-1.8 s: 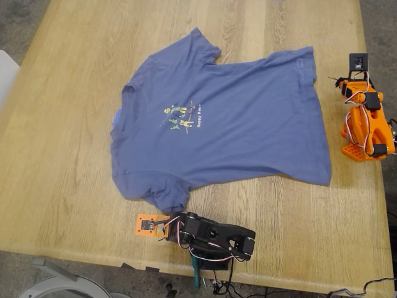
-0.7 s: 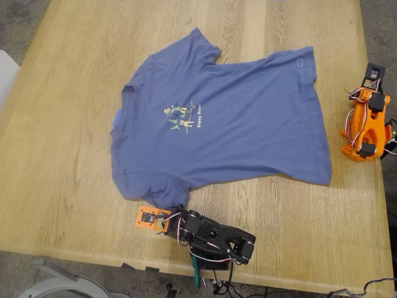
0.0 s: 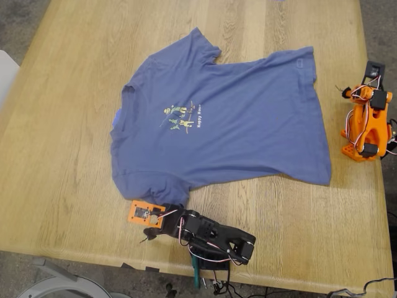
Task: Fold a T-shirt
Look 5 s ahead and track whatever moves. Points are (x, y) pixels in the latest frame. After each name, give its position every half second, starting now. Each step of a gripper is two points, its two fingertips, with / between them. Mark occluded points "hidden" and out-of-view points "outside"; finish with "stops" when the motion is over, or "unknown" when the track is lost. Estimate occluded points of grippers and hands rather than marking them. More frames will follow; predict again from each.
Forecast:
left gripper: (148, 238)/(165, 227) (148, 244)/(165, 223) (148, 242)/(163, 219) (144, 222)/(164, 206) (147, 205)/(166, 198) (135, 189)/(155, 179) (123, 173)/(141, 162) (113, 166)/(130, 153) (110, 167)/(126, 154) (106, 165)/(122, 154) (104, 163)/(119, 153)
right gripper: (342, 93)/(345, 91) (335, 90)/(338, 87) (331, 92)/(334, 89) (329, 83)/(345, 76) (311, 106)/(319, 91) (301, 118)/(306, 101) (283, 127)/(286, 110) (259, 131)/(262, 115) (247, 132)/(250, 116) stops

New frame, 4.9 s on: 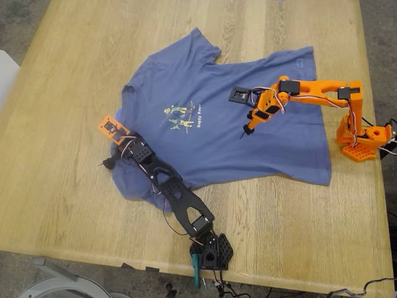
blue T-shirt: (215, 121) (216, 121) (216, 121) (216, 121) (217, 120) (217, 120) (218, 120) (221, 118) (224, 115) (228, 111) (234, 109)
left gripper: (103, 164)/(118, 153) (106, 161)/(119, 153) (110, 158)/(120, 152) (115, 154)/(122, 151) (121, 150)/(124, 150) (124, 149)/(126, 148) (129, 147)/(132, 145) (141, 140)/(144, 138) (157, 129)/(160, 128) (172, 119)/(175, 118) (205, 120)/(208, 119)
right gripper: (244, 132)/(248, 117) (242, 135)/(246, 120) (239, 137)/(243, 122) (235, 147)/(238, 129) (230, 156)/(233, 135) (231, 154)/(234, 134) (225, 150)/(229, 132) (221, 143)/(225, 129) (222, 133)/(225, 123) (223, 123)/(224, 118) (227, 112)/(228, 109)

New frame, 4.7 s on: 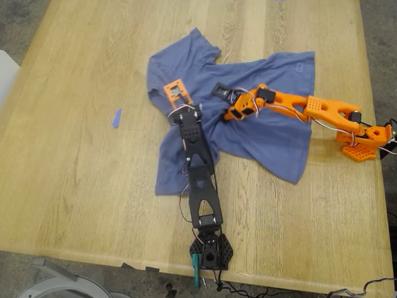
blue T-shirt: (230, 110) (237, 108) (245, 105) (251, 104) (250, 103) (250, 102) (249, 101) (249, 101) (249, 101) (240, 96) (232, 90)
left gripper: (179, 115)/(182, 114) (223, 123)/(226, 122) (267, 130)/(270, 130) (300, 136)/(305, 138) (288, 135)/(302, 144) (276, 133)/(299, 150) (266, 132)/(296, 155) (270, 135)/(291, 150) (269, 132)/(279, 139) (251, 120)/(256, 122) (234, 105)/(238, 106)
right gripper: (223, 119)/(224, 116) (230, 108)/(230, 105) (237, 96)/(237, 93) (243, 87)/(242, 84) (243, 88)/(242, 85) (243, 89)/(242, 86) (243, 90)/(243, 86) (243, 89)/(243, 85) (243, 87)/(242, 84) (244, 78)/(243, 75) (244, 66)/(244, 63)

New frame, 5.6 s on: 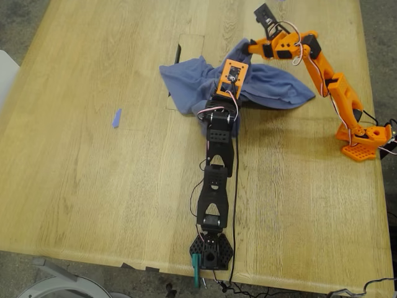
blue T-shirt: (228, 86) (226, 84) (233, 76) (254, 67) (273, 80) (291, 99) (303, 113) (306, 121) (294, 136) (274, 149) (262, 152)
left gripper: (223, 88)/(227, 88) (221, 72)/(225, 73) (223, 55)/(228, 55) (236, 48)/(242, 50) (260, 67)/(267, 70) (287, 91)/(294, 97) (303, 114)/(311, 123) (304, 135)/(311, 145) (288, 144)/(294, 152) (260, 140)/(264, 144) (231, 135)/(235, 136)
right gripper: (243, 50)/(244, 46) (243, 32)/(244, 28) (254, 12)/(256, 7) (279, 2)/(282, 1) (297, 14)/(300, 11) (314, 32)/(318, 26) (329, 47)/(333, 39) (342, 61)/(345, 52) (328, 77)/(330, 68) (299, 90)/(300, 82) (275, 94)/(276, 88)

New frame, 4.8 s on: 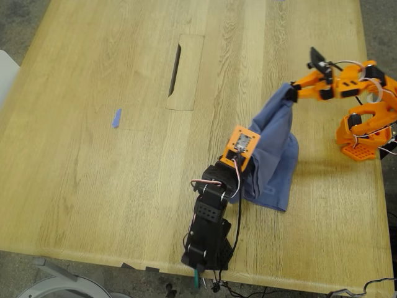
blue T-shirt: (268, 154) (254, 148) (246, 143) (239, 136) (233, 129) (227, 120) (224, 114) (229, 124) (234, 134) (238, 142) (239, 143)
left gripper: (244, 138)/(248, 140) (211, 130)/(215, 130) (185, 124)/(190, 123) (177, 117)/(181, 116) (172, 109)/(177, 108) (173, 99)/(178, 98) (179, 97)/(183, 96) (201, 127)/(206, 128) (224, 157)/(229, 159) (232, 181)/(244, 184) (198, 175)/(235, 180)
right gripper: (286, 96)/(287, 89) (257, 92)/(259, 86) (235, 86)/(236, 81) (226, 79)/(227, 74) (220, 71)/(221, 66) (217, 61)/(219, 56) (219, 58)/(221, 53) (240, 82)/(241, 77) (262, 106)/(262, 101) (282, 130)/(282, 121) (291, 140)/(292, 119)

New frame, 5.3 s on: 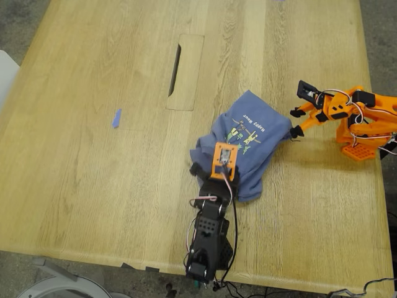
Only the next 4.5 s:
left gripper: (194, 167)/(234, 171) (228, 134)/(233, 135) (215, 135)/(219, 136) (201, 137)/(206, 136) (188, 138)/(192, 137) (204, 130)/(208, 130) (199, 146)/(203, 146) (182, 154)/(186, 153) (187, 153)/(191, 152) (189, 161)/(193, 160)
right gripper: (292, 135)/(291, 113) (262, 117)/(261, 112) (271, 119)/(270, 113) (280, 121)/(279, 115) (289, 122)/(288, 117) (277, 111)/(277, 106) (264, 127)/(263, 122) (274, 130)/(273, 125) (285, 117)/(285, 111) (296, 98)/(297, 93)

